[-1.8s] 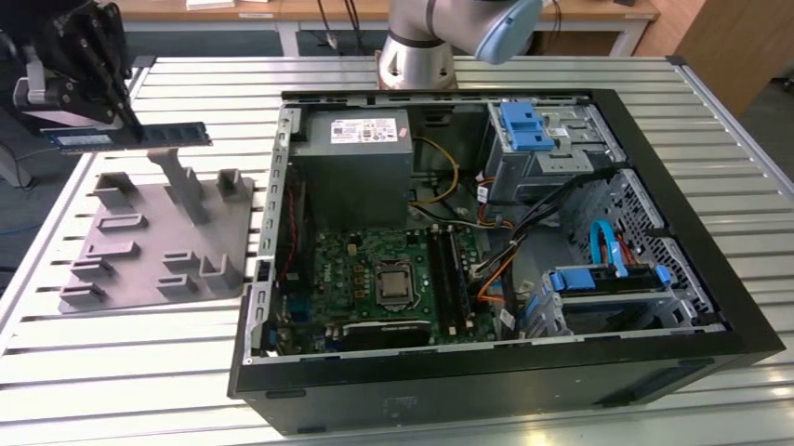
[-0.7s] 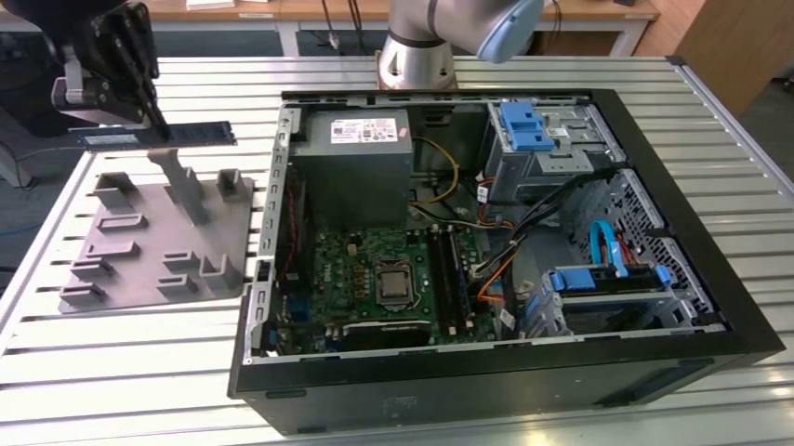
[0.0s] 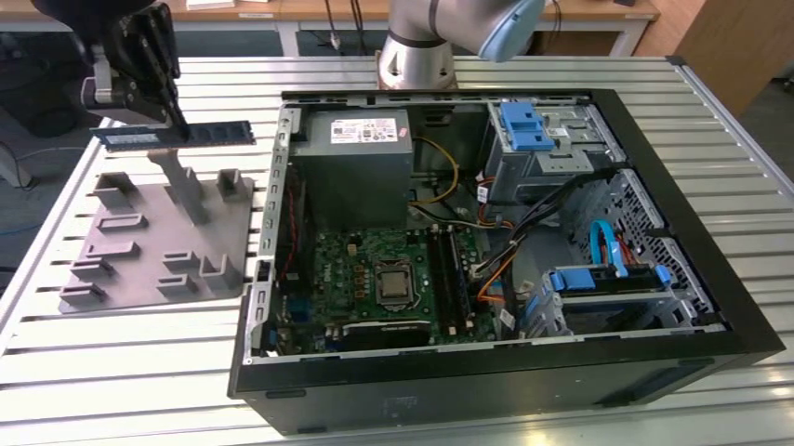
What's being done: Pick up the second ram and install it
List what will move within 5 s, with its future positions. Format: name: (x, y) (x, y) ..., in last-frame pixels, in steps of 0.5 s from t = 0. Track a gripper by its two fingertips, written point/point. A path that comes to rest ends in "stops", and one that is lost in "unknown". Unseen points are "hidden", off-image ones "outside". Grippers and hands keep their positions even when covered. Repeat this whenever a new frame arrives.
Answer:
blue RAM stick: (174, 135) (185, 135) (195, 135) (208, 135) (218, 135) (229, 134) (239, 134) (252, 134) (265, 134) (278, 133) (289, 133)
gripper: (177, 141)/(176, 144) (189, 140)/(188, 144) (200, 140)/(200, 144) (212, 140)/(211, 143) (223, 140)/(222, 143) (233, 139)/(233, 143) (243, 139)/(243, 142) (254, 139)/(253, 142) (269, 138)/(269, 142) (280, 138)/(280, 141) (291, 138)/(290, 141)

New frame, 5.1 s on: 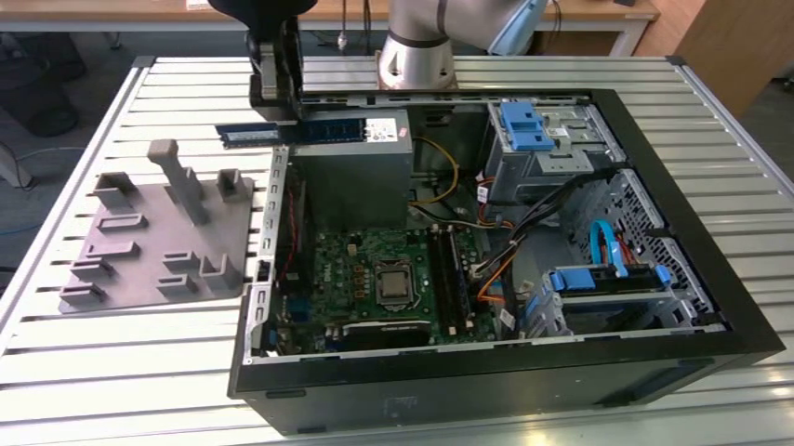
blue RAM stick: (292, 133) (301, 133) (310, 133) (320, 132) (329, 131) (338, 131) (347, 132) (358, 133) (369, 135) (378, 138) (384, 145)
gripper: (293, 138)/(292, 141) (303, 138)/(303, 141) (313, 137)/(313, 141) (322, 137)/(322, 140) (332, 137)/(332, 140) (341, 137)/(342, 140) (351, 137)/(351, 140) (360, 136)/(360, 140) (369, 137)/(369, 140) (379, 142)/(380, 145) (384, 149)/(384, 152)

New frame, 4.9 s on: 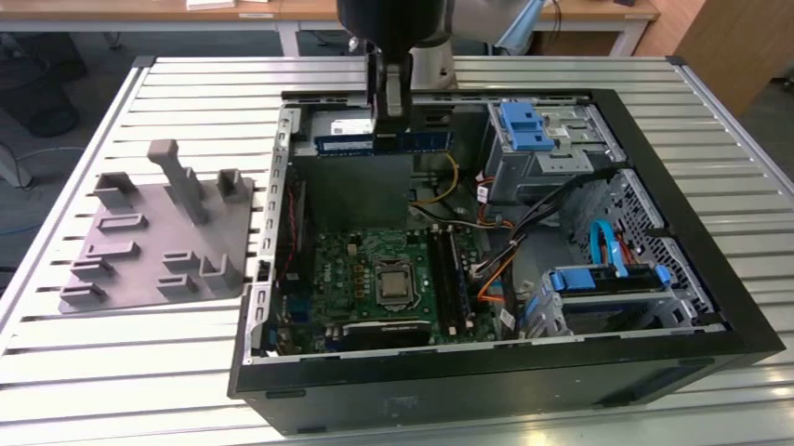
blue RAM stick: (383, 144) (387, 149) (389, 152) (391, 152) (392, 155) (395, 159) (399, 164) (403, 169) (407, 173) (411, 190) (421, 200)
gripper: (383, 148)/(384, 151) (386, 154)/(386, 157) (391, 157)/(391, 160) (391, 157)/(391, 160) (392, 159)/(392, 162) (394, 163)/(395, 166) (398, 168)/(398, 171) (403, 172)/(403, 175) (407, 178)/(407, 181) (410, 193)/(411, 196) (422, 203)/(423, 206)

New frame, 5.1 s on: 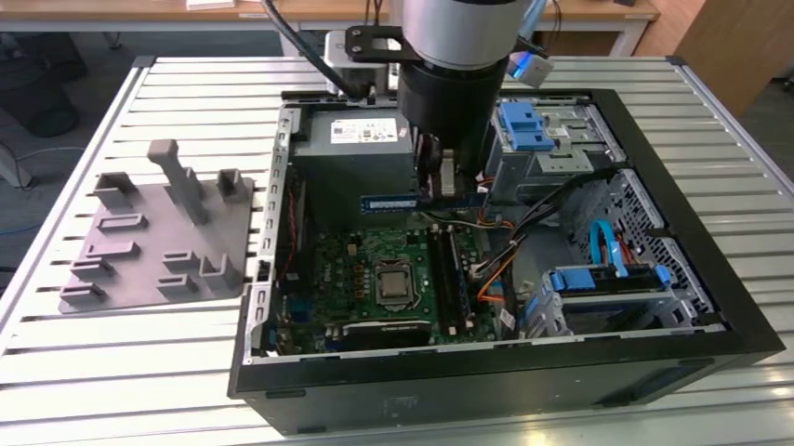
blue RAM stick: (423, 202) (426, 217) (430, 228) (435, 232) stops
gripper: (424, 205)/(424, 208) (427, 221)/(428, 225) (431, 231)/(432, 235) (437, 236)/(438, 239) stops

